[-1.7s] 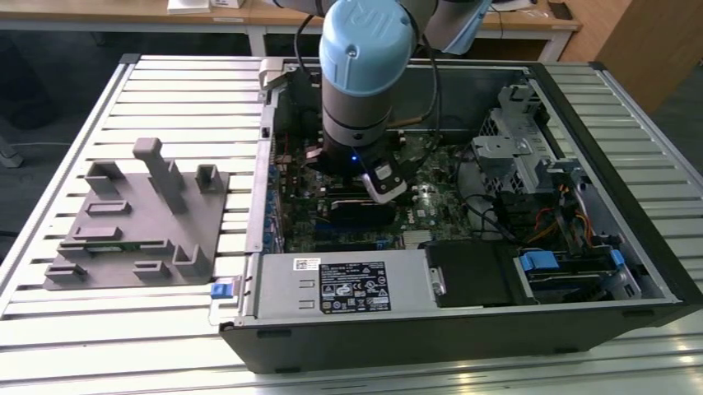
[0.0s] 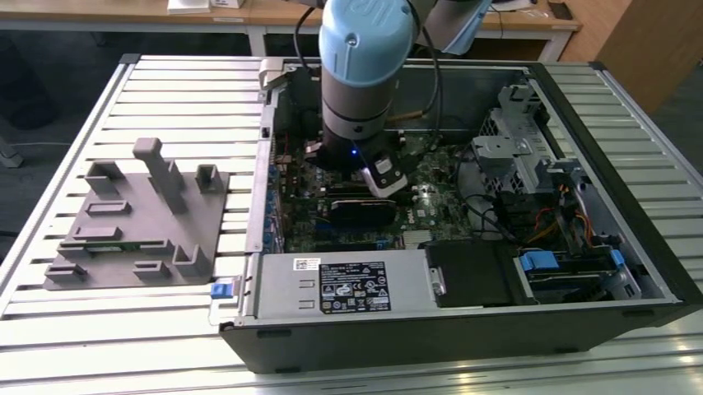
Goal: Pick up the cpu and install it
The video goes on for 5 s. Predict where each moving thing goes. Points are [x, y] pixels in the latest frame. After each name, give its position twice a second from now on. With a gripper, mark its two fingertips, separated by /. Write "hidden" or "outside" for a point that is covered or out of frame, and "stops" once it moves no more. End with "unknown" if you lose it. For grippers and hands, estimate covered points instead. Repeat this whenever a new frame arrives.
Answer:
gripper: [347, 179]/[345, 179] [347, 174]/[346, 174] [347, 169]/[346, 169] [351, 167]/[349, 167] [360, 166]/[358, 166] [364, 162]/[362, 162] [366, 161]/[364, 161] [366, 165]/[365, 165] [367, 170]/[365, 170] [364, 173]/[363, 173] [360, 177]/[358, 177]

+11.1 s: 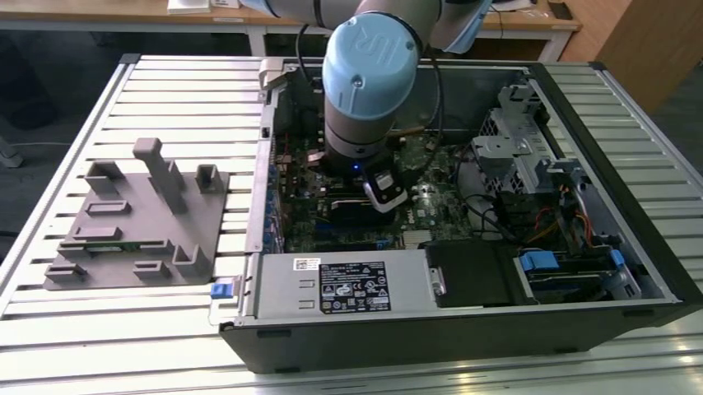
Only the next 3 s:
gripper: [348, 181]/[347, 181] [348, 182]/[346, 182] [347, 181]/[346, 181] [348, 176]/[346, 176] [348, 170]/[347, 170] stops

